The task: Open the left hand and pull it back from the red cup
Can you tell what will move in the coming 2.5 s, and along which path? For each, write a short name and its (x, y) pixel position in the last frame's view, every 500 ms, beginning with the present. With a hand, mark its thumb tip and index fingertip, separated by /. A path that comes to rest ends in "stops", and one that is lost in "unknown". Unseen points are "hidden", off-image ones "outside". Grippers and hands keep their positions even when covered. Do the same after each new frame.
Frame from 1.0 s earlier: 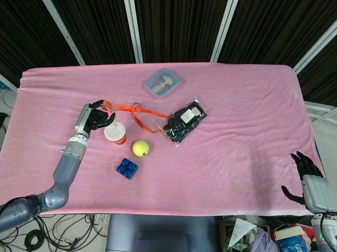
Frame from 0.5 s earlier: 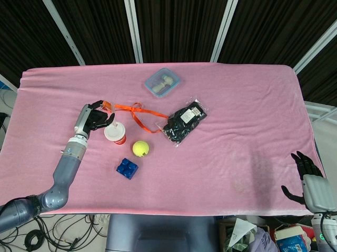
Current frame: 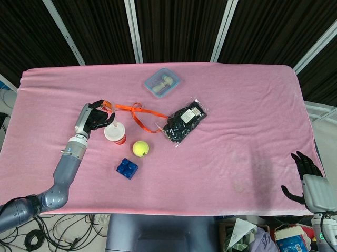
clear plastic straw: (114, 115) (114, 115) (115, 115) (115, 123) stops
left robot hand: (114, 113)/(112, 108) (114, 114)/(112, 109) (116, 115)/(113, 110) (116, 117)/(113, 111) (110, 124)/(108, 112) (103, 133)/(103, 115)

